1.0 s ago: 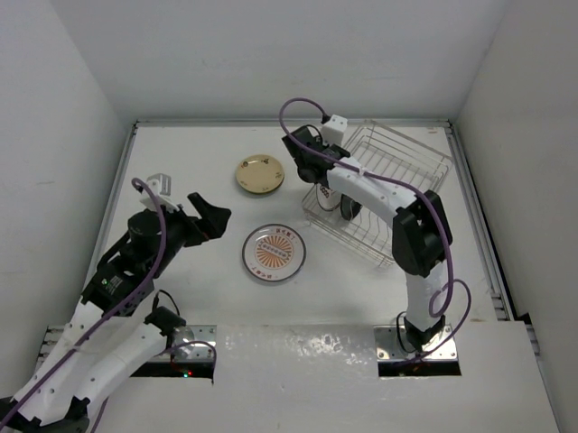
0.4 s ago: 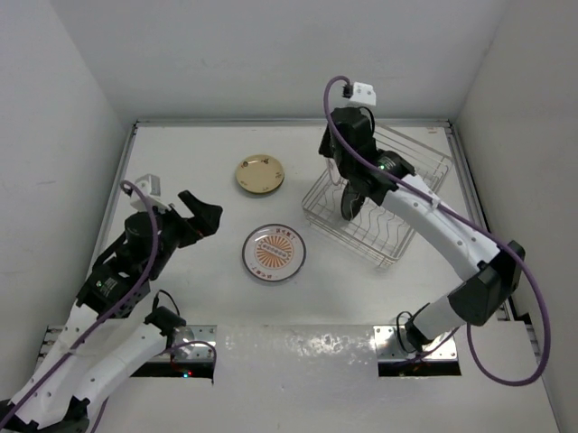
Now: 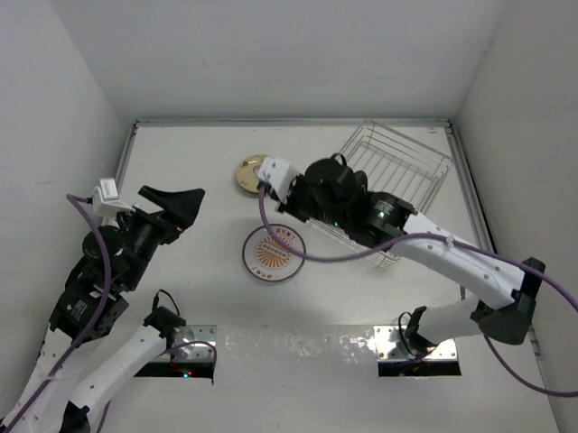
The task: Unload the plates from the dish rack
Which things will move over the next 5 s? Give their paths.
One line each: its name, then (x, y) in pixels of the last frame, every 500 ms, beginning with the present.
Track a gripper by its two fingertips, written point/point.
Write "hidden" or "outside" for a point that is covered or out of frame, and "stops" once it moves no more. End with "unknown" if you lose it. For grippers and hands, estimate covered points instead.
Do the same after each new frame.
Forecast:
white plate with red characters: hidden (276, 227) (258, 227) (262, 247) (268, 256) (272, 254) stops
small black plate: (354, 195) (354, 195) (354, 195) hidden (354, 195) (354, 195) (354, 195) (356, 194) (363, 177) (318, 205) (292, 218)
robot's left gripper: (184, 204)/(204, 188) (244, 226)/(259, 212) (245, 223)/(245, 223) (246, 254)/(247, 253) (241, 259)/(265, 247) (243, 252)/(268, 242) (229, 243)/(257, 235) (215, 226)/(244, 218) (213, 213)/(240, 203) (245, 202)/(263, 188) (270, 213)/(270, 212)
robot's right gripper: (280, 192)/(280, 192) (272, 244)/(272, 244) (260, 267)/(268, 229) (325, 186)/(364, 176) (344, 174)/(379, 172) (339, 171)/(371, 177) (346, 170)/(365, 176) (353, 179)/(353, 179) (363, 153)/(363, 153) (311, 222)/(311, 222) (278, 243)/(278, 241)

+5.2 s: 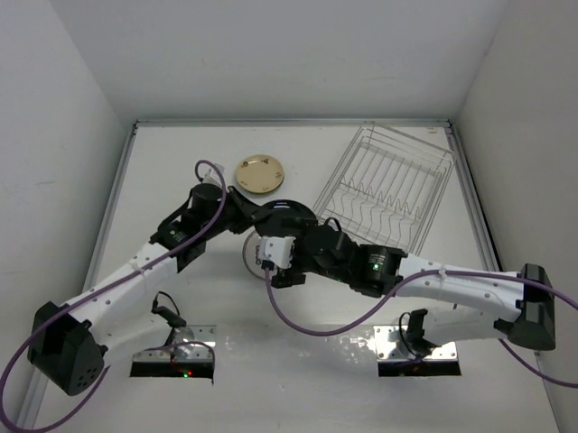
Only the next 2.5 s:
small black plate: (285, 219) (263, 184) (258, 172) stops
robot's left gripper: (266, 209)/(266, 209) (234, 160)/(234, 160) (230, 170)/(247, 155) (218, 186)/(244, 171) (166, 206)/(199, 193) (149, 215)/(183, 202)
robot's right gripper: (278, 261)/(285, 225) (315, 235)/(346, 211) (335, 240)/(368, 220) (349, 228)/(383, 218) (389, 219)/(427, 220) (410, 231)/(449, 234)

